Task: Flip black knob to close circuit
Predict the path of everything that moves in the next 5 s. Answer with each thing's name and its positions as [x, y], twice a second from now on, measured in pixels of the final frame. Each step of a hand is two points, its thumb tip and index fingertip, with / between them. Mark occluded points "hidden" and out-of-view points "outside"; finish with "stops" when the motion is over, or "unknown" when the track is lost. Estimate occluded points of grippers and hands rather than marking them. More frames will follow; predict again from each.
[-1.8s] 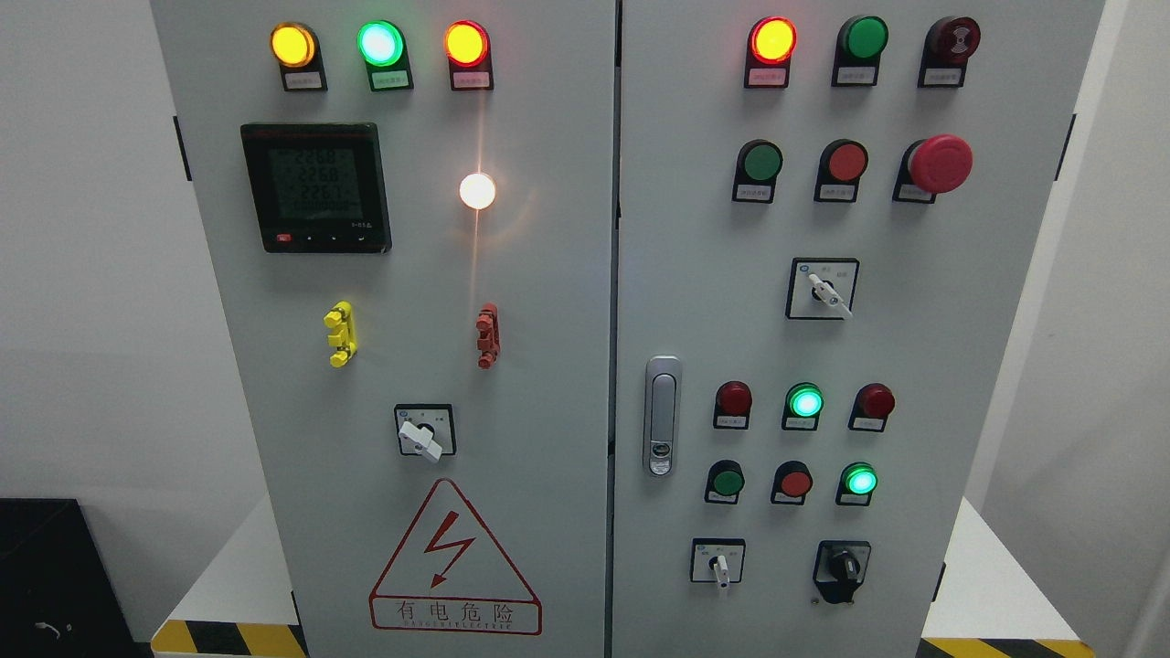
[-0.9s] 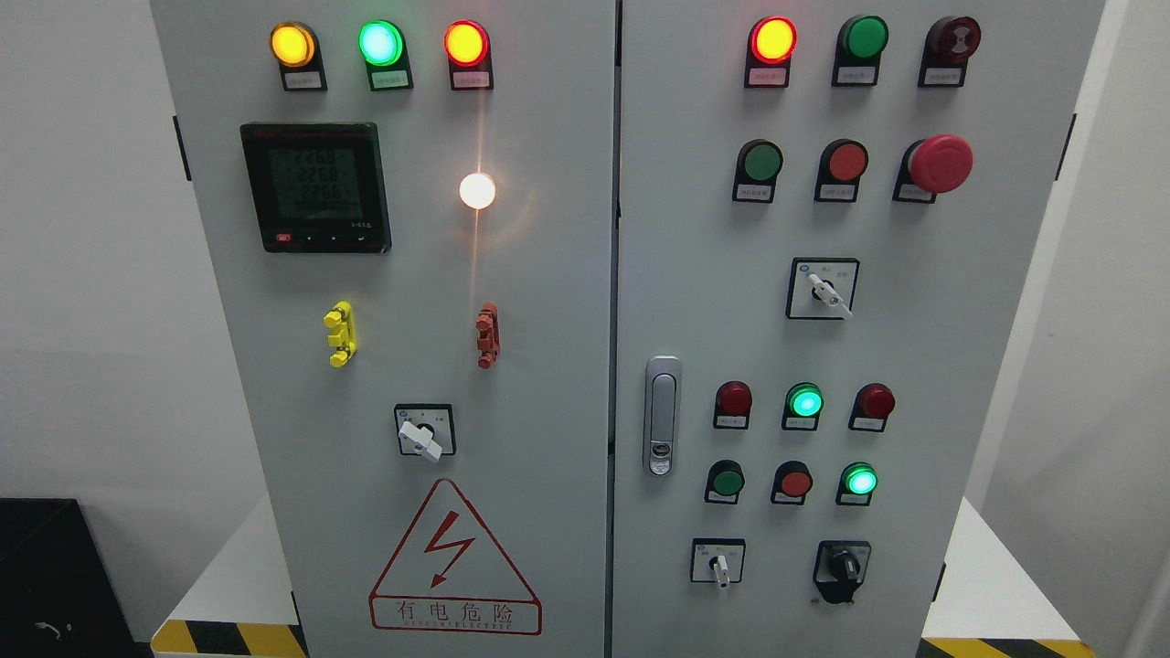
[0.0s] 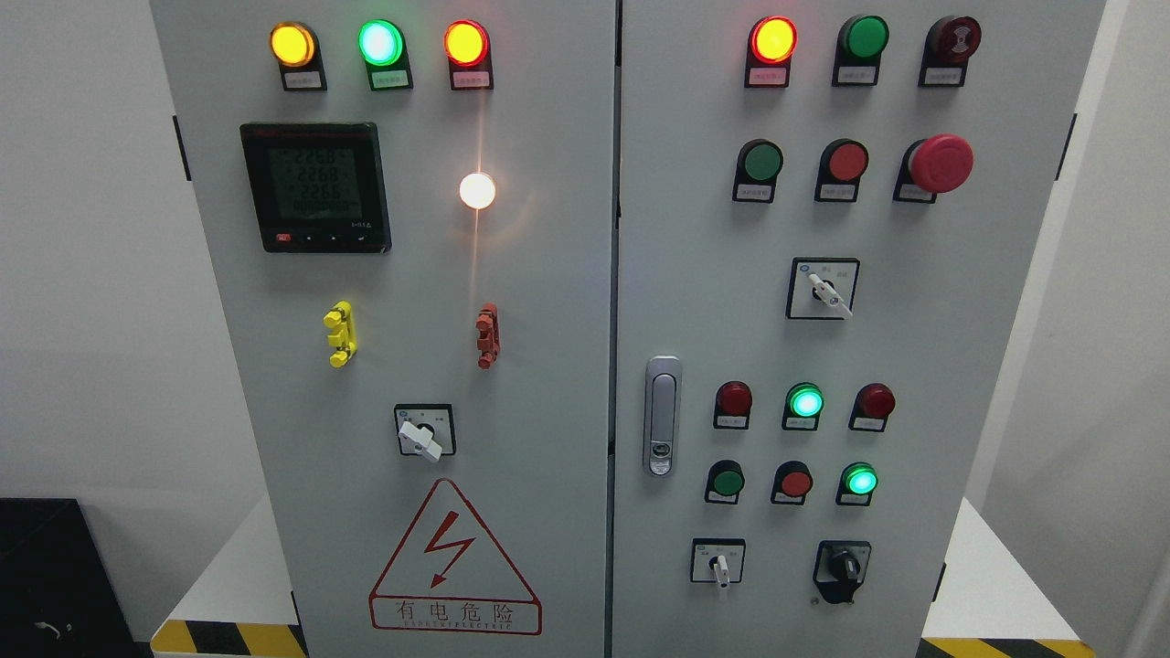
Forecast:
robot hand: outside outside outside outside outside outside outside [795, 645]/[877, 629] [804, 626]/[885, 609] [813, 606]/[894, 593] [818, 594]/[898, 583]

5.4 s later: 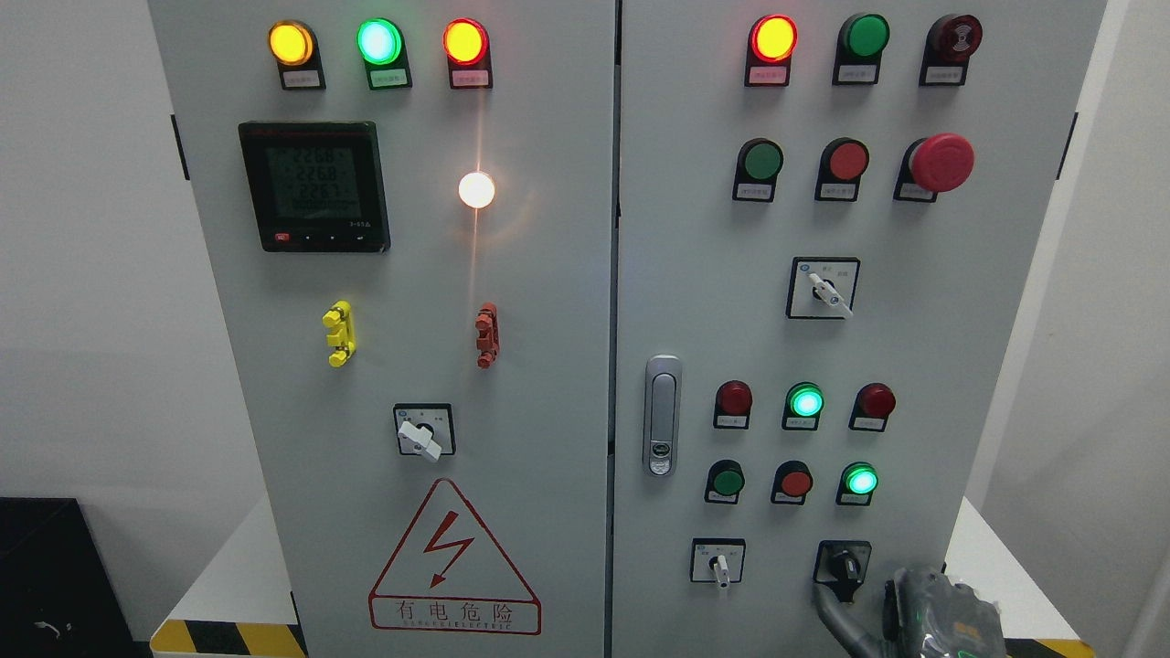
robot hand: [821, 587]/[901, 576] [824, 587]/[905, 576] [826, 588]/[909, 577] [826, 587]/[909, 576] [836, 590]/[918, 577] [849, 595]/[930, 581] [856, 597]/[937, 582] [855, 595]/[936, 580] [844, 592]/[926, 582] [835, 592]/[917, 585] [833, 600]/[916, 594]

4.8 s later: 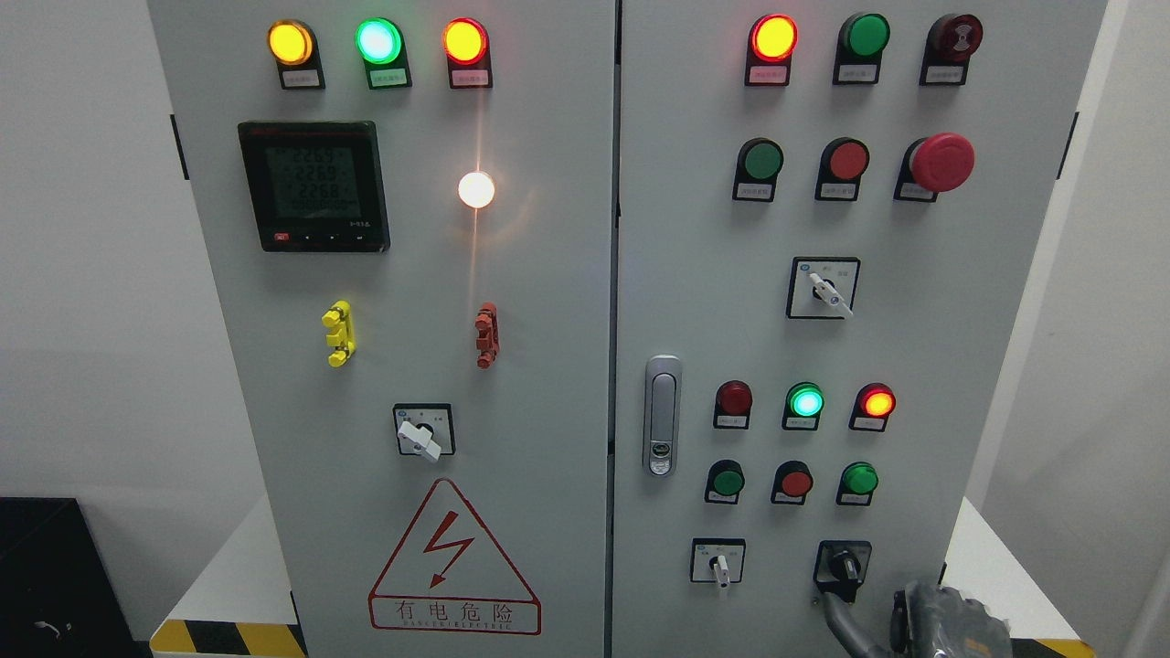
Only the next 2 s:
robot hand: [830, 596]/[912, 589] [839, 607]/[923, 603] [831, 627]/[910, 624] [837, 649]/[907, 645] outside

